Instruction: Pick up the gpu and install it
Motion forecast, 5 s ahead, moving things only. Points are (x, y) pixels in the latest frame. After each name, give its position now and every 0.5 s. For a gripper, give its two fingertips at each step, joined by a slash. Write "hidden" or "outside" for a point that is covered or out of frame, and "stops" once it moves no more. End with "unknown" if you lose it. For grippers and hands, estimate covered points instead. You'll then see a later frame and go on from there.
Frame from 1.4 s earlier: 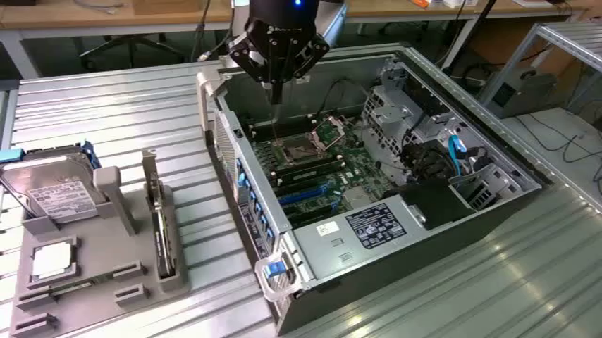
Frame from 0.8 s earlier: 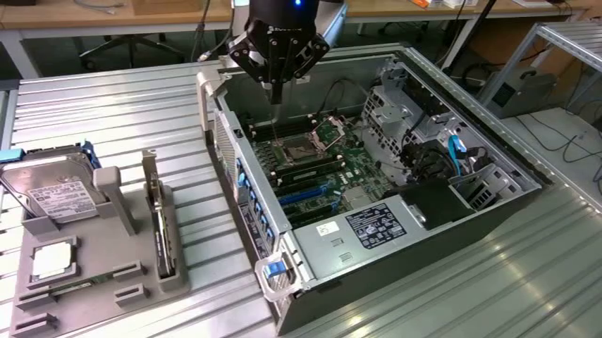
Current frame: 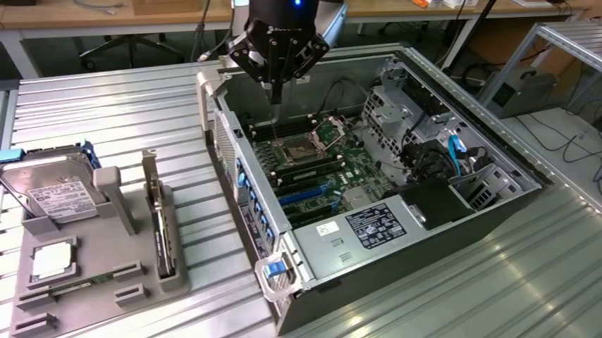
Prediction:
gripper: (274, 100)/(274, 100) (267, 101)/(267, 102) (257, 103)/(257, 103) (247, 105)/(247, 105) (234, 107)/(234, 107) (221, 109)/(220, 109) (208, 111)/(207, 111) (192, 114)/(191, 114) (178, 116)/(177, 116) (165, 118)/(165, 118) (158, 119)/(157, 119)

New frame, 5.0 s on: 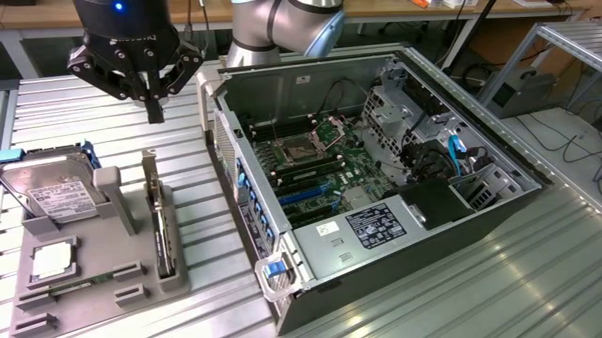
gripper: (158, 119)/(157, 119) (158, 119)/(157, 119) (157, 119)/(157, 119) (158, 123)/(157, 123) (157, 126)/(157, 126) (156, 129)/(156, 129) (149, 132)/(148, 132) (139, 137)/(139, 138) (136, 143)/(135, 143) (135, 149)/(134, 149) (133, 156)/(133, 156)

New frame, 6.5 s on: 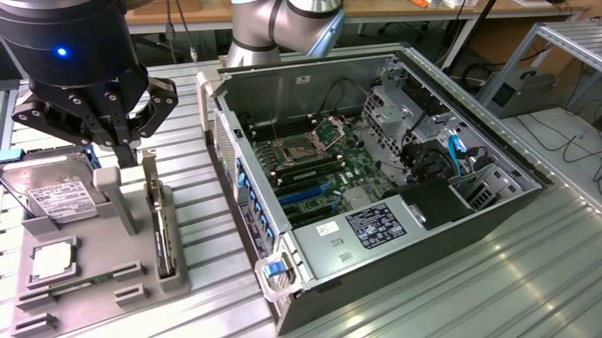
gripper: (131, 162)/(130, 162) (131, 162)/(130, 162) (136, 161)/(125, 163) (146, 159)/(114, 165) (149, 165)/(117, 171) (150, 171)/(119, 176) (152, 177)/(122, 183) (155, 184)/(125, 189) (157, 190)/(128, 196) (159, 196)/(131, 201) (160, 200)/(133, 205)

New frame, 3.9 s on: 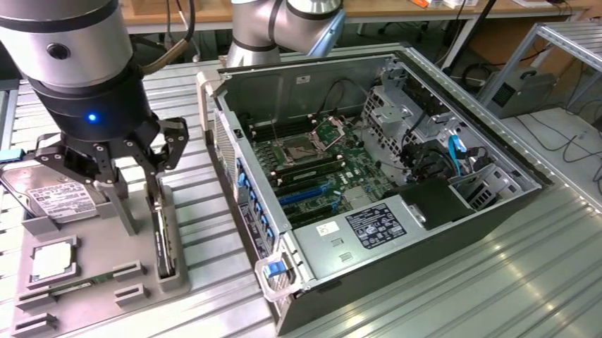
gripper: (157, 189)/(128, 195) (158, 195)/(130, 200) (160, 199)/(132, 205) (161, 203)/(134, 209) (163, 207)/(136, 213) (164, 211)/(138, 217) (165, 214)/(139, 220) (166, 217)/(140, 222) (167, 217)/(141, 223) stops

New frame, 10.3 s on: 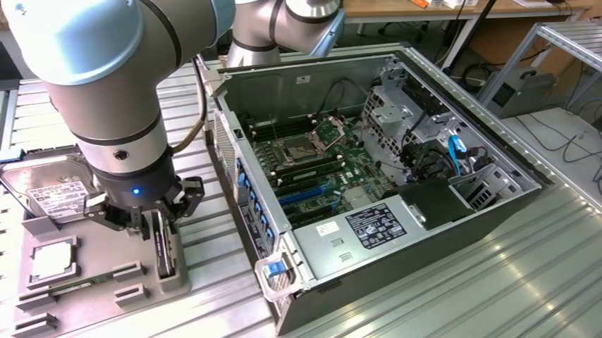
graphics card: (161, 225) (161, 225) (160, 225) (160, 225) (160, 225) (160, 225) (160, 225) (159, 223) (157, 218) (153, 211) (149, 204)
gripper: (174, 230)/(150, 235) (174, 230)/(150, 235) (173, 230)/(150, 235) (168, 231)/(156, 234) (168, 231)/(156, 234) (168, 231)/(156, 234) (168, 231)/(155, 234) (167, 229)/(155, 232) (166, 225)/(153, 228) (163, 218)/(150, 221) (160, 207)/(146, 210)

